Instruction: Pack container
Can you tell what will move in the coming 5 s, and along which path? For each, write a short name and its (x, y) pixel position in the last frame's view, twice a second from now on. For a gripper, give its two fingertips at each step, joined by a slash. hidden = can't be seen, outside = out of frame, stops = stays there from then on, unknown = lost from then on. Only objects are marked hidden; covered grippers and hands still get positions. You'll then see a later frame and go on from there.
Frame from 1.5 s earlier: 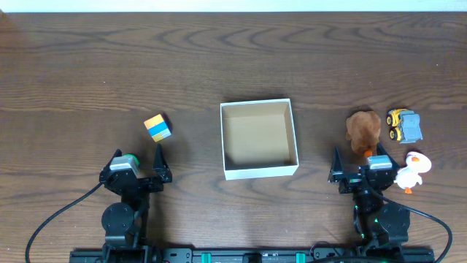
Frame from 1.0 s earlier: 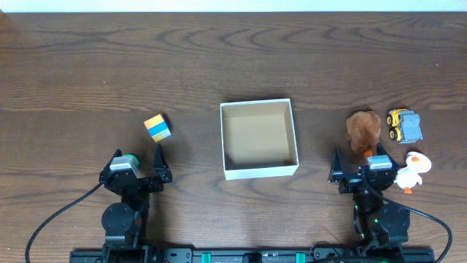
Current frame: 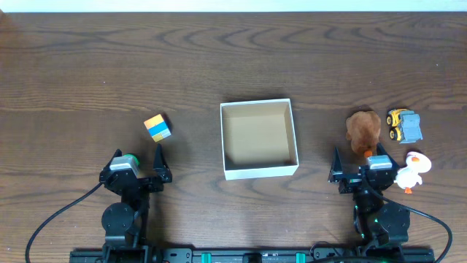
robot's left gripper: (121, 151)/(158, 146) (121, 151)/(158, 146) (121, 151)/(158, 146) (121, 151)/(158, 146) (121, 151)/(158, 146) (121, 151)/(158, 146) (121, 156)/(157, 149) (111, 152)/(151, 142) stops
robot's right gripper: (334, 148)/(375, 144) (334, 148)/(375, 144) (334, 148)/(375, 144) (334, 148)/(375, 144) (334, 148)/(375, 144) (334, 148)/(375, 145) (344, 147)/(386, 146) (354, 129)/(399, 130) (401, 111)/(447, 120) (410, 107)/(452, 109) (398, 116)/(436, 115)

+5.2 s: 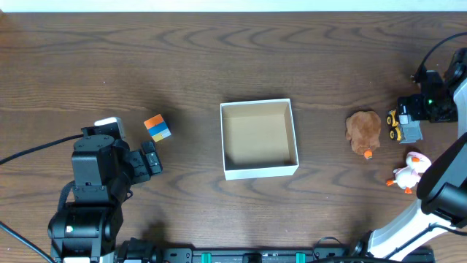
yellow and blue toy truck: (405, 126) (405, 126) (405, 126) (405, 126) (405, 126) (403, 117) (372, 90) (287, 102) (279, 122) (275, 133) (277, 133)
robot's right gripper: (396, 118)/(432, 118) (396, 120)/(424, 120) (397, 119)/(423, 119) (397, 122)/(418, 122) (400, 122)/(415, 122) (401, 118)/(416, 119) (355, 82)/(374, 80) (270, 108)/(287, 107) (262, 128)/(278, 128) (270, 127)/(287, 128) (264, 127)/(290, 127)

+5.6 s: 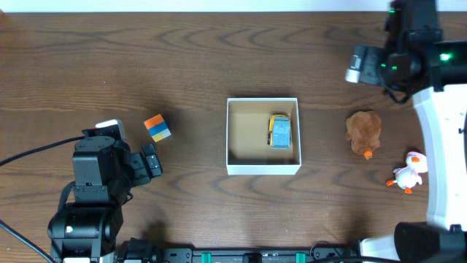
brown plush animal: (363, 133) (363, 133) (362, 134) (356, 116) (318, 116) (273, 123) (254, 128) stops
robot's right gripper: (356, 71)/(401, 80) (349, 128)/(384, 134) (358, 133)/(367, 134) (357, 120)/(361, 121) (290, 94)/(294, 94) (257, 118)/(261, 119) (250, 130)/(261, 132) (244, 129)/(267, 133) (255, 108)/(290, 115) (406, 103)/(436, 137) (402, 153)/(425, 185)

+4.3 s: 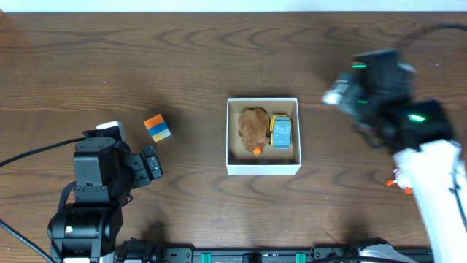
white toy duck: (411, 172) (411, 172) (411, 172) (410, 172) (407, 171) (382, 150) (299, 98) (239, 104) (239, 110) (234, 121) (236, 125)
robot's right gripper: (349, 90)/(384, 115) (415, 137)/(440, 171) (392, 161)/(414, 191) (398, 163)/(415, 184) (405, 178)/(405, 178) (391, 142)/(391, 142) (302, 96)/(302, 96) (244, 112)/(244, 112) (240, 121)/(240, 121) (233, 131)/(233, 131) (247, 134)/(247, 134)

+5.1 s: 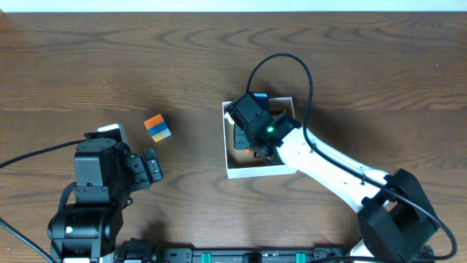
yellow and blue toy truck: (277, 128) (279, 128) (277, 127) (276, 126) (276, 126) (276, 126) (276, 126) (281, 130) (298, 145) (300, 147) (301, 148)
brown plush animal: (259, 133) (261, 134) (260, 134) (258, 132) (256, 132) (256, 132) (256, 132) (261, 134) (275, 140) stops
white toy duck: (236, 126) (236, 127) (235, 128) (234, 126) (234, 126) (234, 129) (234, 129) (239, 131) (255, 131) (257, 130) (258, 128)
white open cardboard box: (260, 137) (263, 137) (261, 137) (258, 134) (258, 134) (258, 134) (258, 134) (262, 137) (276, 147) stops
robot's right gripper: (249, 134)/(249, 134) (241, 133)/(242, 133) (226, 138)/(248, 134) (225, 133)/(244, 129) (229, 119)/(246, 114) (234, 112)/(236, 111) (233, 118)/(233, 118) (230, 120)/(231, 120) (258, 116)/(259, 116) (254, 117)/(264, 115) (275, 102)/(307, 101)

